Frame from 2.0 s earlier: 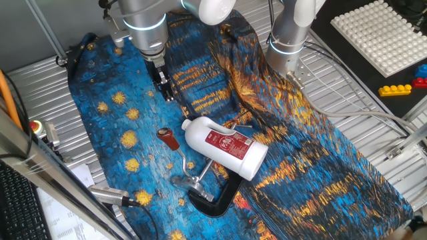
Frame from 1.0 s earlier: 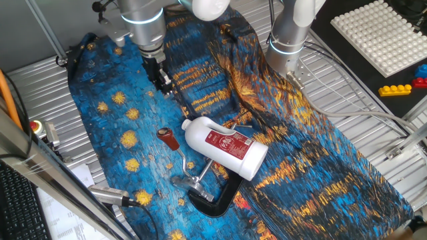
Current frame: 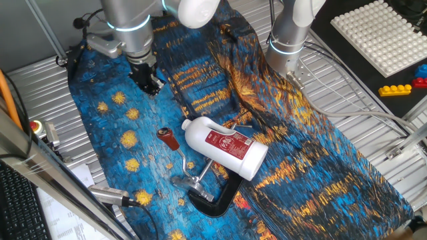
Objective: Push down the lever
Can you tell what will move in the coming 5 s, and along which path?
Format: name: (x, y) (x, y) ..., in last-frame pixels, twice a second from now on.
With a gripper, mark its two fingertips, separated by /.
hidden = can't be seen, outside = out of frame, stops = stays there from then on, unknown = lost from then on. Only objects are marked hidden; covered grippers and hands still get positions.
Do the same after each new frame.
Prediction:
gripper: (153, 97)/(153, 97) (145, 101)/(145, 101) (138, 108)/(138, 108) (133, 121)/(133, 121) (134, 129)/(134, 129) (133, 129)/(133, 129) (136, 132)/(136, 132) (142, 140)/(142, 140) (151, 135)/(151, 135) (153, 138)/(153, 138) (156, 140)/(156, 140)

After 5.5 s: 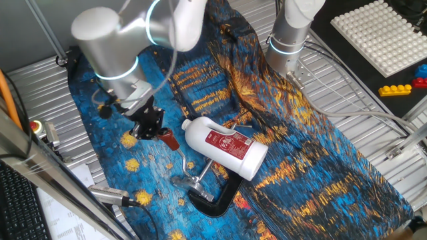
metal lever with red handle: (174, 149) (174, 149) (174, 149) (174, 149) (174, 149) (175, 149) (177, 150) (181, 151) (185, 152) (191, 155) (196, 156)
gripper: (156, 139)/(156, 139) (156, 139)/(156, 139) (156, 141)/(156, 141) (157, 145)/(157, 145) (158, 147)/(158, 147) (160, 148)/(160, 148) (162, 149)/(162, 149) (170, 146)/(170, 146) (175, 151)/(175, 151) (182, 155)/(182, 155) (190, 161)/(190, 161)

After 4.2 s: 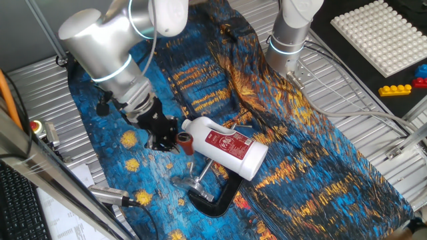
metal lever with red handle: (187, 153) (193, 155) (198, 157) (200, 158) (200, 158) (201, 158) (202, 159) (203, 160) (206, 162) (210, 163) (211, 164)
gripper: (177, 152)/(177, 152) (185, 156)/(185, 156) (192, 162)/(192, 162) (194, 163)/(194, 163) (189, 158)/(189, 158) (193, 155)/(193, 155) (198, 151)/(197, 153) (203, 151)/(200, 156) (205, 152)/(202, 157) (207, 157)/(207, 157) (207, 157)/(206, 158)

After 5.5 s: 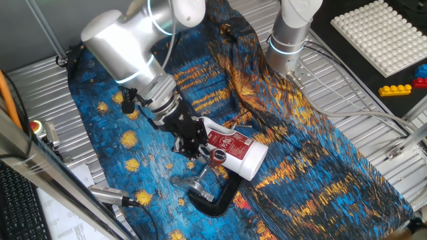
metal lever with red handle: (211, 164) (211, 164) (217, 168) (221, 171) (226, 175) (229, 177) (230, 179) (230, 179) (230, 179) (231, 180) (233, 182)
gripper: (208, 155)/(205, 160) (210, 154)/(207, 159) (215, 161)/(212, 167) (222, 166)/(219, 171) (229, 168)/(226, 173) (233, 172)/(231, 176) (234, 174)/(234, 174) (234, 175)/(234, 175) (235, 172)/(232, 177) (236, 172)/(233, 178) (242, 175)/(240, 181)

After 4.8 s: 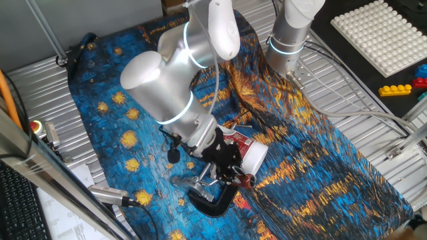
metal lever with red handle: (232, 181) (234, 183) (234, 185) (234, 186) (235, 188) (236, 189) stops
gripper: (241, 174)/(239, 180) (244, 177)/(242, 182) (246, 180)/(244, 186) (247, 180)/(245, 186) (249, 182)/(247, 188) (250, 185)/(248, 191) (249, 188)/(249, 188) (249, 188)/(249, 188) (249, 187)/(249, 187) (252, 189)/(250, 195) (254, 190)/(253, 196)

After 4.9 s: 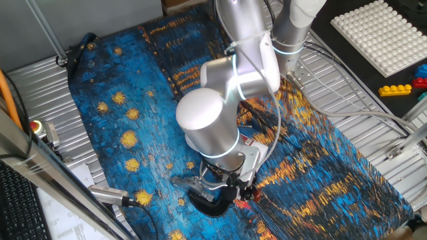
gripper: (254, 189)/(252, 195) (255, 193)/(255, 195) (255, 196)/(255, 196) (256, 196)/(256, 196) (254, 198)/(254, 198) (256, 197)/(256, 197) (253, 192)/(253, 192) (245, 182)/(245, 182) (231, 175)/(231, 175) (219, 170)/(219, 170) (215, 168)/(215, 168)

